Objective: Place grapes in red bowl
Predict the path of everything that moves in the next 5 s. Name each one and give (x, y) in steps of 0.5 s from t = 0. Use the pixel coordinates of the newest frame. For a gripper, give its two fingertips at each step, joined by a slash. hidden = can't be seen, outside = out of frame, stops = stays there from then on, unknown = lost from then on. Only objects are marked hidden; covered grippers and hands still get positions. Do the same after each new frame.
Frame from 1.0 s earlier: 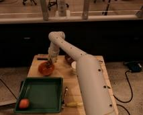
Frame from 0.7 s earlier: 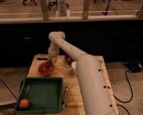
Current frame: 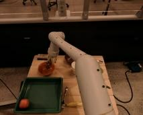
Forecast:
dark purple grapes: (49, 64) (49, 65) (46, 68) stops
robot's right gripper: (52, 66)/(48, 63) (55, 68)/(45, 61) stops

